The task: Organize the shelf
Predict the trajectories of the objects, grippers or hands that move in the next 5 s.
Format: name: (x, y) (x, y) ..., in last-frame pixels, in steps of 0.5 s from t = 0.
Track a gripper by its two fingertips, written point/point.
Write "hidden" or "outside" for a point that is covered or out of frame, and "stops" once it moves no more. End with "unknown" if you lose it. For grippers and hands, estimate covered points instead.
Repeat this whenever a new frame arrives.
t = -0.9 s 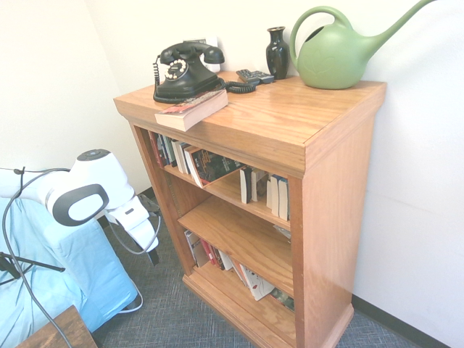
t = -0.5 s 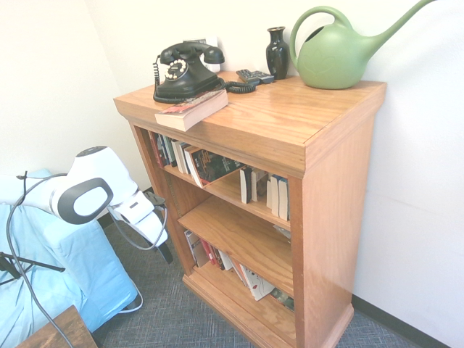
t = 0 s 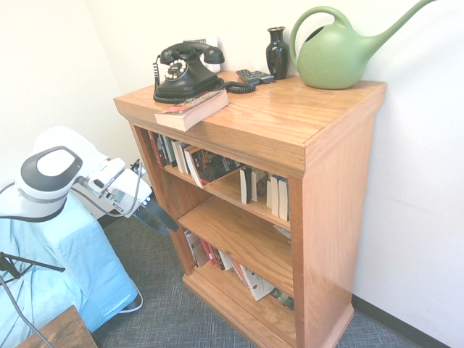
red and black paperback book: (192, 109) (192, 109) (192, 109) (192, 109) (192, 109) (192, 109) (192, 101) (184, 105) (138, 140) (160, 189) (191, 190)
gripper: (174, 225)/(165, 230) (156, 149)/(160, 174) (157, 111)/(169, 140) (171, 100)/(181, 128) (182, 96)/(191, 125) (182, 97)/(191, 124) (187, 97)/(191, 111) (180, 109)/(182, 114) (132, 150)/(132, 153) (152, 200)/(150, 200) (186, 200)/(183, 200)

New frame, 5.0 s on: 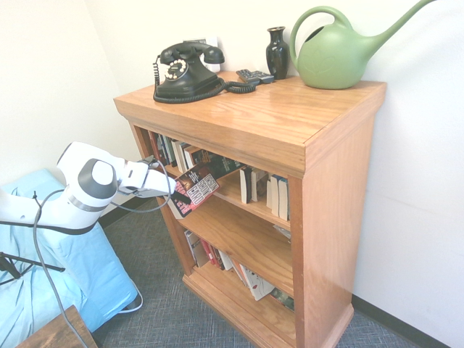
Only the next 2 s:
red and black paperback book: (191, 190) (199, 184) (207, 177) (213, 173) (217, 170)
gripper: (186, 200)/(183, 200) (193, 194)/(190, 194) (202, 185)/(200, 185) (208, 180)/(206, 180) (210, 178)/(207, 178)

